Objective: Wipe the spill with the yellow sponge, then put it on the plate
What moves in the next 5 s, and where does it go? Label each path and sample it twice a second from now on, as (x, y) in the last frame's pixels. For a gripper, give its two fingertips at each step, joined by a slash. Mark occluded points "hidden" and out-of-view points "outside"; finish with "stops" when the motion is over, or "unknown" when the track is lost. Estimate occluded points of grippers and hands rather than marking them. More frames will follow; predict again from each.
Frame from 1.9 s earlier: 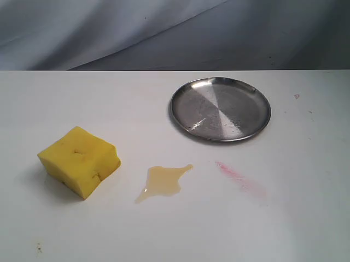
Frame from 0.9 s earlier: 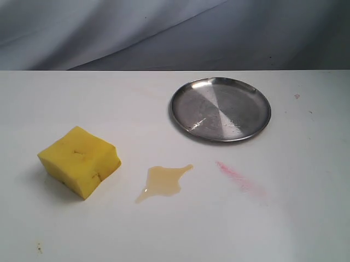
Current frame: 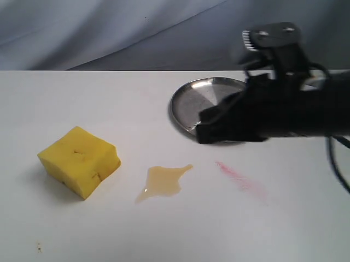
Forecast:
yellow sponge: (79, 161) (79, 161) (93, 164) (128, 171) (163, 179) (179, 183) (167, 182) (149, 172) (145, 191) (215, 191) (190, 187)
robot's right gripper: (199, 119)/(199, 119) (75, 132)/(99, 120) (82, 156)/(108, 143) (98, 149)/(101, 147) (139, 162)/(142, 160) (203, 186)/(206, 184) (180, 180)/(183, 179) (149, 161)/(151, 160) (141, 184)/(143, 182) (246, 185)/(249, 184) (229, 189)/(231, 187)

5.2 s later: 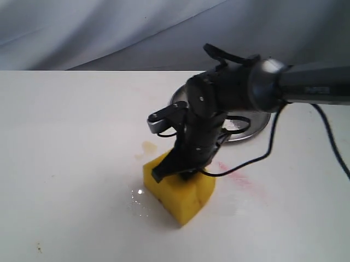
yellow sponge: (179, 185) (138, 150) (141, 140) (232, 182) (210, 190) (162, 190) (150, 196) (251, 196) (258, 154) (232, 87) (221, 88)
robot's right gripper: (185, 180)/(187, 178) (144, 143)/(147, 142) (146, 135)/(148, 135) (267, 188)/(269, 186) (225, 195)/(227, 193) (124, 179)/(126, 178) (142, 189)/(144, 188) (272, 192)/(274, 191) (268, 157)/(270, 156) (242, 79)/(244, 78) (221, 83)/(232, 84)

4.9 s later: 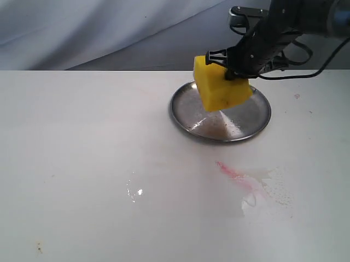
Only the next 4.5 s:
yellow sponge: (221, 82) (220, 109) stops
robot's right gripper: (226, 80)/(231, 81) (211, 84)/(238, 86) (262, 85)/(262, 85) (314, 112)/(314, 112) outside outside outside stops

